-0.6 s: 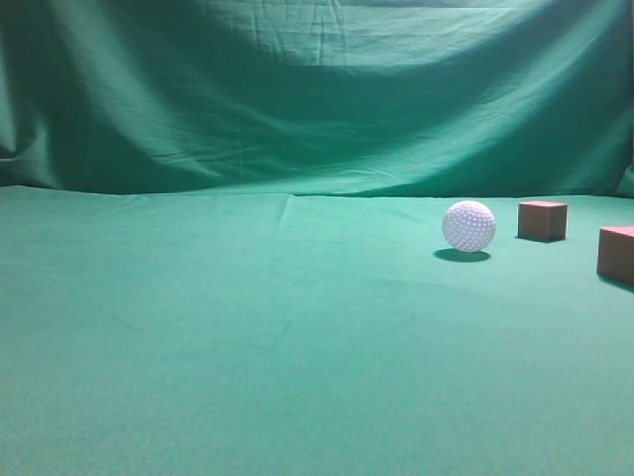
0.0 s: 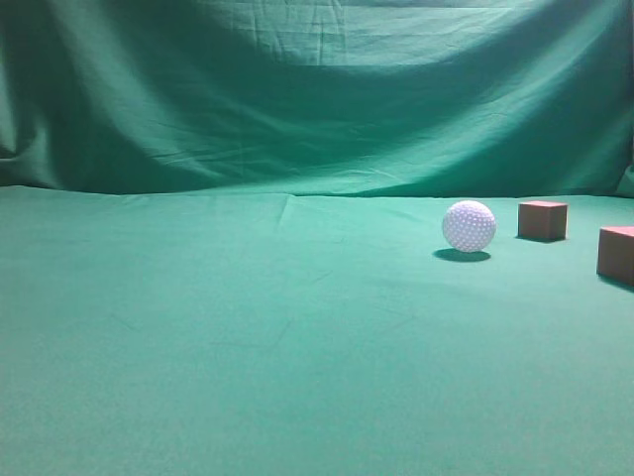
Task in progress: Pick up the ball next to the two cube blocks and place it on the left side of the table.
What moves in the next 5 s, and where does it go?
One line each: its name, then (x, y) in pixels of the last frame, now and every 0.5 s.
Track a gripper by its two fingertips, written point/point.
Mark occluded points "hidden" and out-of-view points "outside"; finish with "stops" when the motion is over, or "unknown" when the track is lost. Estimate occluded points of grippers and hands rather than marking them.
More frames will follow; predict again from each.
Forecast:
white dimpled ball: (469, 226) (469, 226) (469, 226) (469, 226) (469, 226) (469, 226) (413, 205) (274, 154) (143, 123) (58, 204) (36, 217)
robot's right gripper: outside outside outside outside (571, 9)/(571, 9) (450, 180)/(505, 183) (437, 246)/(476, 241) (297, 145)/(322, 146) outside/(37, 178) outside/(43, 218) (2, 44)/(54, 55)

